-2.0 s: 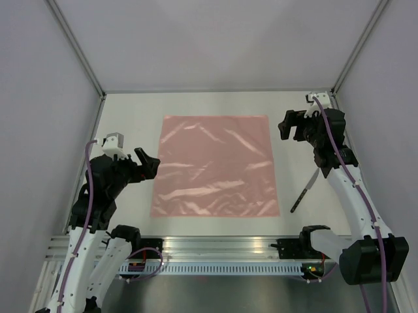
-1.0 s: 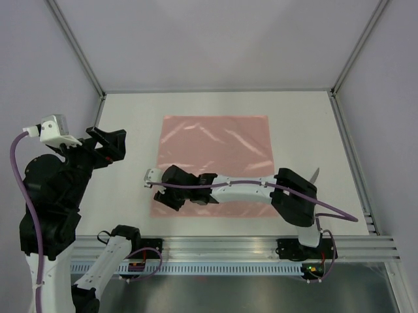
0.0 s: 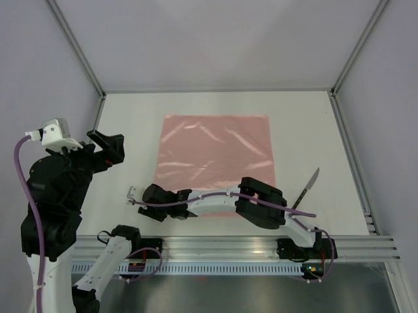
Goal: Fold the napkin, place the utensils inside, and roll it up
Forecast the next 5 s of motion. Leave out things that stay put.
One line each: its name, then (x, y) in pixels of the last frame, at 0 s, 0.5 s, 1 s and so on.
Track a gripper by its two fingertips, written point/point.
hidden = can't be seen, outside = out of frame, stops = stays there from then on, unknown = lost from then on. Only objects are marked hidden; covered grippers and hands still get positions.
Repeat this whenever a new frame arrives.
pink cloth napkin: (215, 167) (215, 167) (215, 167) (215, 167) (215, 167) (215, 167) (215, 167) (215, 166) (217, 164) (220, 163) (224, 160)
robot's left gripper: (96, 143)/(121, 134) (96, 143)/(121, 134) (96, 143)/(121, 134) (96, 143)/(121, 135) (95, 143)/(121, 135) (96, 144)/(121, 136) (96, 144)/(121, 136) (96, 144)/(122, 135) (99, 144)/(124, 136) (100, 143)/(126, 135) (106, 141)/(130, 134)
robot's right gripper: (152, 213)/(154, 207) (153, 212)/(153, 211) (153, 212)/(153, 212) (145, 216)/(149, 204) (150, 217)/(154, 206) (151, 213)/(152, 210) (152, 211)/(152, 211) (153, 208)/(153, 208) (155, 191)/(155, 191) (174, 176)/(174, 176) (195, 160)/(195, 160)

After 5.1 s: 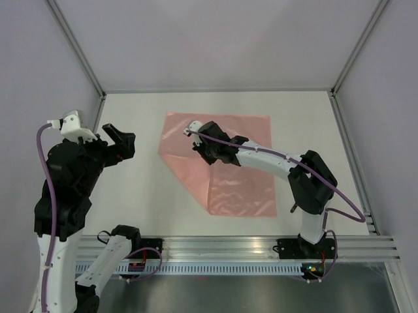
pink cloth napkin: (225, 159) (230, 155) (234, 152) (236, 150) (237, 149) stops
robot's left gripper: (109, 140)/(133, 133) (115, 137)/(139, 131) (118, 136)/(142, 130) (121, 136)/(145, 130) (121, 135)/(145, 129) (122, 134)/(145, 129) (122, 135)/(146, 129) (123, 134)/(147, 129) (125, 133)/(148, 128) (127, 135)/(150, 130) (131, 141)/(153, 137)
robot's right gripper: (205, 155)/(205, 155) (228, 137)/(228, 137) (241, 126)/(241, 126) (249, 119)/(249, 119) (256, 110)/(256, 110) (261, 108)/(261, 108) (263, 107)/(263, 107) (266, 106)/(266, 106) (268, 107)/(268, 107) (268, 112)/(268, 112) (269, 112)/(283, 108)

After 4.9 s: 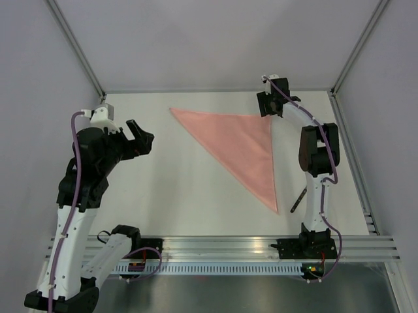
black-handled knife: (305, 190) (305, 190) (305, 190) (305, 190) (305, 190) (304, 188) (303, 185) (303, 183) (303, 183) (304, 183) (302, 174)
robot's left gripper: (129, 140)/(152, 135) (145, 150)/(164, 148) (151, 151)/(169, 149) (151, 149)/(169, 148) stops
robot's right gripper: (265, 112)/(279, 108) (298, 148)/(313, 145) (295, 180)/(308, 176) (294, 194)/(307, 191) (298, 197)/(310, 195) (299, 195)/(309, 194) (296, 183)/(304, 183) (297, 175)/(305, 173) (299, 180)/(308, 177) (302, 187)/(308, 185) (304, 180)/(305, 180)

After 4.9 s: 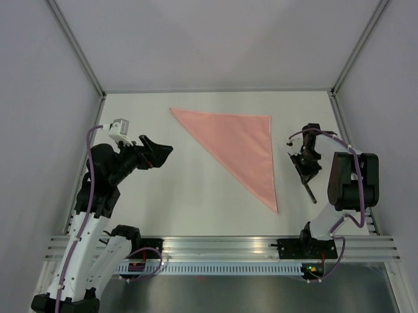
black-handled knife: (302, 178) (286, 149) (238, 139) (217, 148) (217, 151) stops
robot's left gripper: (154, 148)/(171, 147) (153, 140)/(170, 138) (143, 133)/(162, 129) (140, 135)/(160, 130) (140, 136)/(160, 131) (140, 136)/(160, 131) (140, 136)/(160, 131) (144, 134)/(163, 130) (201, 152)/(220, 161) (241, 193)/(252, 214) (267, 205)/(273, 226)
robot's right gripper: (304, 182)/(305, 182) (293, 150)/(294, 149) (235, 143)/(236, 143) (220, 152)/(221, 151) (220, 155)/(220, 155) (220, 155)/(220, 155) (219, 157)/(221, 155) (217, 153)/(223, 148) (277, 132)/(285, 130) (295, 140)/(304, 141) (296, 142)/(305, 142)

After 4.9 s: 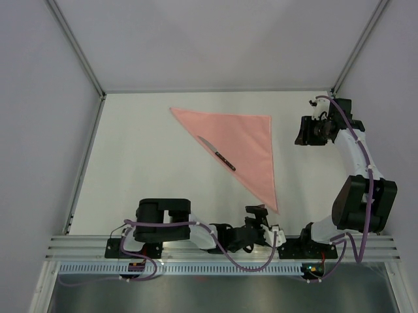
pink cloth napkin: (239, 147) (239, 147) (239, 147) (242, 149) (237, 143) (235, 141) stops
robot's left gripper: (265, 205)/(271, 226) (275, 206)/(280, 220) (277, 210)/(277, 211) (282, 212)/(282, 212) (250, 160)/(250, 160) (217, 147)/(217, 147) (210, 144)/(210, 144) (207, 144)/(207, 144) (204, 137)/(209, 135) (174, 129)/(181, 125) (174, 127)/(180, 121)

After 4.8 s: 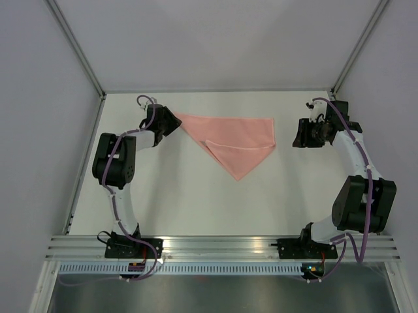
pink cloth napkin: (234, 140) (234, 140) (235, 140) (237, 141) (240, 144) (244, 148) (245, 151) stops
robot's left gripper: (174, 127)/(181, 121) (174, 121)/(179, 117) (177, 118)/(177, 118) (187, 109)/(187, 109) (222, 136)/(222, 136) (231, 161)/(231, 161) (236, 169)/(236, 169) (239, 173)/(241, 175) (251, 172)/(253, 175) (221, 140)/(227, 141) (202, 144)/(203, 144)
robot's right gripper: (293, 144)/(302, 144) (292, 145)/(300, 144) (290, 145)/(298, 144) (288, 144)/(296, 143) (287, 145)/(295, 144) (287, 145)/(295, 144) (286, 145)/(294, 144) (284, 146)/(292, 145) (284, 146)/(292, 145) (280, 151)/(288, 149) (274, 161)/(281, 160)

